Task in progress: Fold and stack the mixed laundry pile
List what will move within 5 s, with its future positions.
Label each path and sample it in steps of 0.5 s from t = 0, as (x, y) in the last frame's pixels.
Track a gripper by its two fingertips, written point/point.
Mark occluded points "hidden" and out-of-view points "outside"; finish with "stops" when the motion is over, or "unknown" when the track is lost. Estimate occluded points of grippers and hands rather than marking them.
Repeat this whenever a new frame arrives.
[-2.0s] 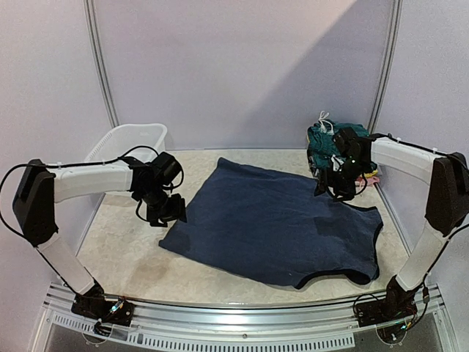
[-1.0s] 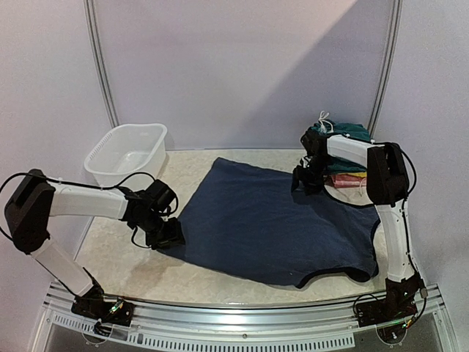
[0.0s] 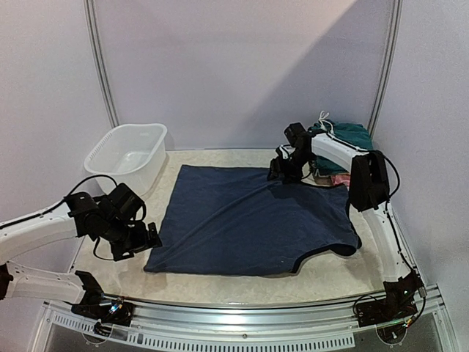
robot's left gripper: (134, 255)/(162, 245) (119, 243)/(147, 236) (125, 256)/(148, 250) (128, 267)/(146, 260) (130, 274)/(145, 267) (133, 274)/(147, 266) (137, 275)/(151, 268) (145, 281)/(157, 276) (155, 283)/(159, 282) (157, 278)/(157, 278) (156, 269)/(156, 269)
robot's right gripper: (269, 179)/(284, 182) (288, 176)/(308, 181) (306, 239)/(324, 249) (296, 255)/(310, 264) (288, 270)/(298, 276) (289, 273)/(290, 274) (302, 276)/(303, 276) (303, 277)/(303, 277) (303, 278)/(303, 278) (306, 278)/(306, 278) (308, 265)/(309, 266)

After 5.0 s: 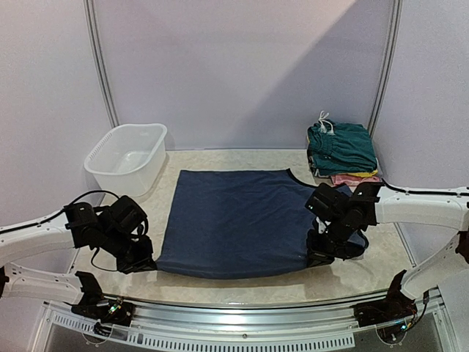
navy blue tank top: (253, 224) (255, 219) (257, 216) stops
robot's left gripper: (156, 268)/(156, 268) (157, 252)/(157, 252) (155, 236)/(155, 236) (159, 222)/(159, 222) (162, 225)/(162, 225) (160, 225)/(165, 224) (144, 219)/(166, 211) (151, 252)/(169, 245) (164, 248)/(175, 243) (169, 245)/(171, 244) (167, 246)/(167, 246)
robot's right gripper: (309, 265)/(310, 265) (310, 251)/(310, 251) (309, 238)/(310, 238) (307, 227)/(307, 227) (305, 224)/(306, 224) (298, 216)/(309, 217) (319, 205)/(342, 208) (344, 246)/(365, 251) (347, 254)/(363, 260) (350, 254)/(354, 255) (355, 233)/(355, 233)

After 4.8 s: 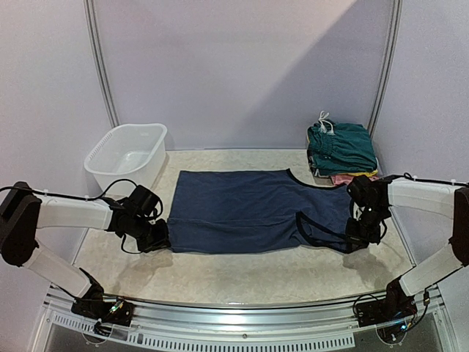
navy blue tank top: (259, 213) (258, 215) (256, 216) (254, 222) (252, 233) (249, 239) stops
robot's left gripper: (169, 245)/(169, 245) (164, 247)/(164, 247) (159, 247)/(159, 247) (156, 248)/(156, 248) (146, 263)/(146, 263) (124, 267)/(143, 259) (119, 221)/(145, 216) (144, 183)/(164, 181) (160, 183)/(172, 183) (160, 186)/(169, 187) (163, 190)/(166, 191)
robot's right gripper: (354, 248)/(354, 248) (362, 228)/(362, 228) (364, 232)/(364, 232) (367, 255)/(367, 255) (370, 264)/(371, 264) (366, 253)/(381, 260) (367, 219)/(387, 230) (345, 183)/(366, 193) (319, 180)/(340, 188) (314, 184)/(336, 190) (313, 187)/(334, 193)

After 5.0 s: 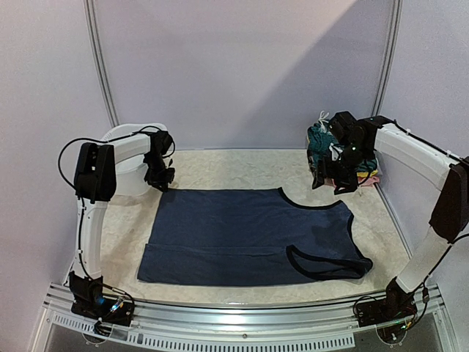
robot's left gripper: (163, 191)/(165, 191) (167, 191)/(167, 191) (167, 193)/(167, 193) (167, 193)/(167, 193) (168, 195)/(168, 195) (168, 195)/(168, 195) (166, 186)/(166, 186) (163, 187)/(163, 187) (160, 188)/(160, 188) (158, 192)/(158, 192) (155, 198)/(155, 198)
robot's right gripper: (313, 187)/(334, 193) (303, 174)/(324, 179) (288, 165)/(307, 168) (282, 168)/(296, 171) (276, 186)/(286, 189) (279, 190)/(279, 190) (280, 187)/(281, 187) (283, 182)/(283, 182) (284, 186)/(285, 186) (287, 193)/(287, 193) (289, 196)/(289, 196)

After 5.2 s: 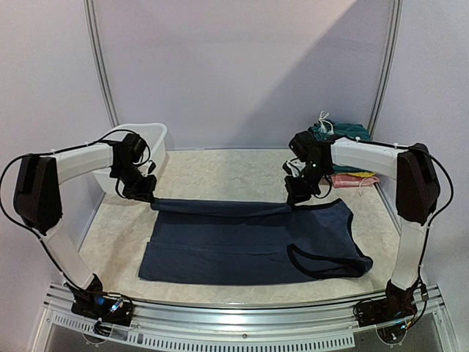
robot's left gripper: (152, 201)/(152, 201) (150, 214)/(150, 214) (149, 223)/(150, 223) (141, 219)/(148, 218) (174, 205)/(179, 204) (191, 215)/(196, 215) (188, 228)/(193, 229) (174, 232)/(179, 233) (187, 219)/(192, 220) (174, 243)/(179, 244) (176, 230)/(181, 230)
robot's right gripper: (290, 203)/(290, 203) (291, 211)/(292, 211) (291, 224)/(292, 224) (289, 230)/(297, 230) (277, 214)/(281, 214) (271, 234)/(273, 235) (274, 237)/(276, 238) (274, 238)/(276, 238) (262, 219)/(265, 220) (265, 242)/(268, 243) (284, 206)/(301, 210)

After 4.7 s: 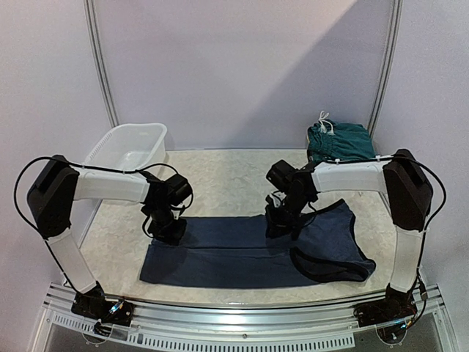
navy blue tank top: (257, 250) (257, 250) (257, 250) (257, 250) (256, 250) (255, 249) (255, 250) (255, 250) (255, 250) (254, 250) (241, 248)
robot's left gripper: (173, 243)/(178, 244) (174, 227)/(180, 228) (164, 216)/(171, 217) (161, 215)/(167, 216) (163, 217)/(167, 217) (163, 216)/(167, 216) (161, 217)/(166, 216) (153, 214)/(161, 213) (165, 207)/(174, 207) (172, 218)/(180, 219) (158, 229)/(165, 230)
robot's right gripper: (267, 236)/(271, 236) (312, 197)/(330, 203) (327, 200)/(342, 207) (335, 203)/(343, 207) (343, 211)/(343, 211) (346, 217)/(346, 217) (348, 215)/(348, 215) (342, 206)/(351, 209) (329, 242)/(338, 246) (316, 257)/(326, 260) (300, 242)/(309, 243)

